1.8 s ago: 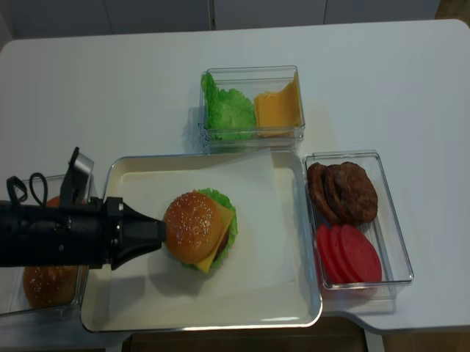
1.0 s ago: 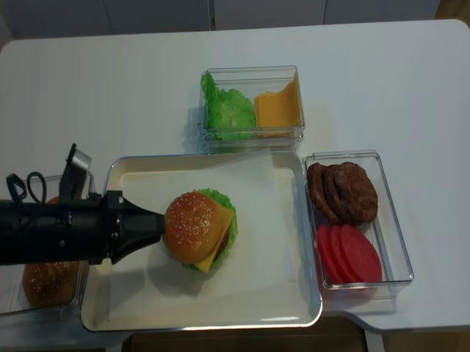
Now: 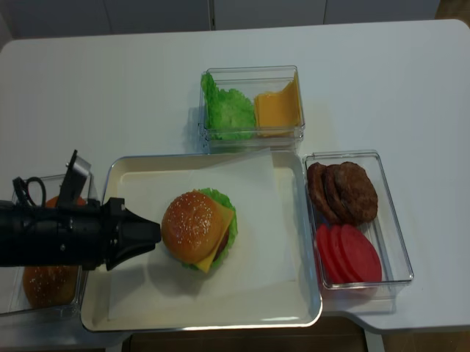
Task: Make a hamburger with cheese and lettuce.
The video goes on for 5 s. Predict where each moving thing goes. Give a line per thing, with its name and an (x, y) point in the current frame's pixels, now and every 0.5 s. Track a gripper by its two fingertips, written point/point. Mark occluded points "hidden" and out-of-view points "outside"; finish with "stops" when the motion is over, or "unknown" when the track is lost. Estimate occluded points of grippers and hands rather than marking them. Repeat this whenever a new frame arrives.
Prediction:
black robot gripper: (159, 228)/(159, 238) (163, 226)/(163, 237) (167, 225)/(167, 235) (170, 223)/(170, 233) (168, 209)/(168, 220) (166, 195)/(166, 206) (145, 195)/(144, 206) (94, 216)/(93, 229) (44, 237)/(41, 252) outside outside

